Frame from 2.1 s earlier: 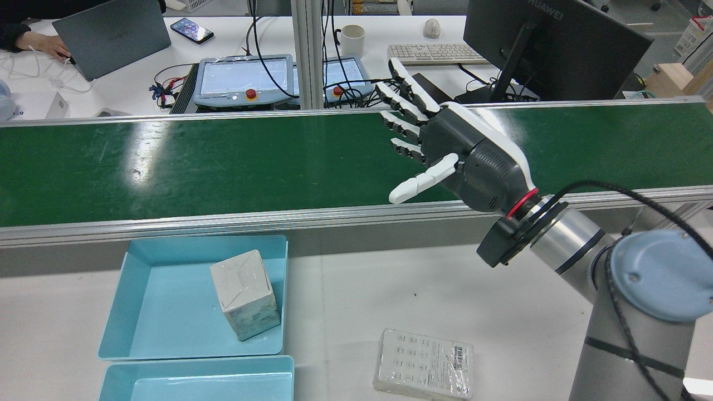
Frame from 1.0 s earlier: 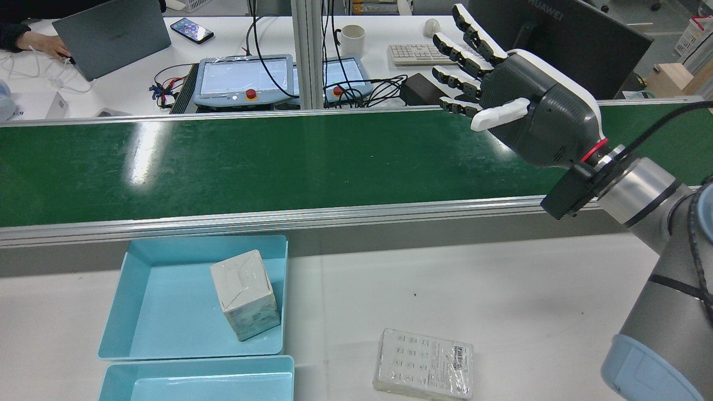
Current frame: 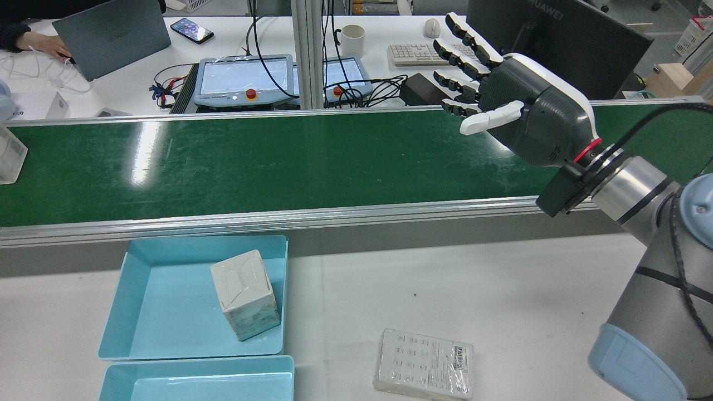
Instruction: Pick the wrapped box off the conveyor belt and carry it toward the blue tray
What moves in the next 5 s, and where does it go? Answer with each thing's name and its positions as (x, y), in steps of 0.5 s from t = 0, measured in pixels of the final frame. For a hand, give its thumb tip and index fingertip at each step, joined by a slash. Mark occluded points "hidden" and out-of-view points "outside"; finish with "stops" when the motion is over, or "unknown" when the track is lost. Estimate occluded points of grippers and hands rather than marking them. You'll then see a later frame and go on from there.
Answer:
plastic-wrapped white box with round logo: (2, 147) (9, 141) (19, 138) (28, 135) (36, 134) (52, 133) (69, 132) (84, 131) (98, 130) (121, 129) (142, 128)
five-fingered robot hand: (462, 129)/(450, 17) (431, 118)/(428, 26) (427, 102)/(425, 30) (428, 92)/(425, 33) (430, 92)/(425, 37) (424, 95)/(424, 42) (423, 96)/(424, 40) (422, 98)/(423, 41) (420, 100)/(421, 43) stops

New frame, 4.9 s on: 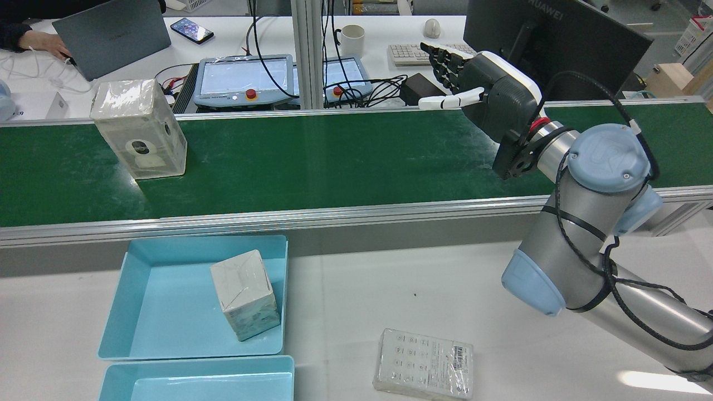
plastic-wrapped white box with round logo: (139, 128) (158, 128) (171, 127) (190, 126) (209, 125) (227, 125) (245, 124) (262, 124) (279, 123) (296, 122) (317, 121)
five-fingered robot hand: (420, 104)/(421, 45) (418, 105)/(420, 46) (418, 106)/(420, 47) (414, 116)/(415, 58) (410, 125)/(409, 69) (408, 132)/(406, 76) (410, 129)/(410, 71) (412, 127)/(414, 66) (414, 122)/(416, 62) (414, 120)/(416, 60) (404, 136)/(402, 77)
human hand: (66, 46)/(69, 56) (66, 47)/(69, 56) (60, 37)/(62, 42) stops

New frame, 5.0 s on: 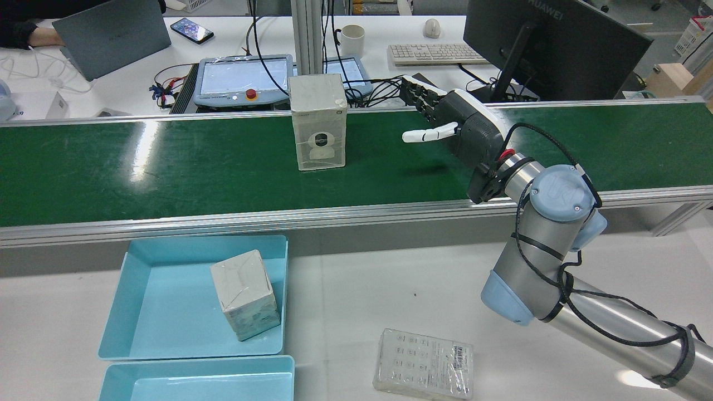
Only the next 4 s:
plastic-wrapped white box with round logo: (319, 121) (334, 121) (349, 120) (364, 120) (383, 119) (394, 120) (396, 127) (379, 139) (317, 182)
five-fingered robot hand: (403, 137)/(401, 78) (398, 136)/(396, 78) (392, 135)/(392, 78) (388, 136)/(390, 79) (388, 137)/(391, 81) (392, 134)/(393, 82) (392, 113)/(389, 78) (374, 100)/(367, 72) (310, 158)/(311, 108)

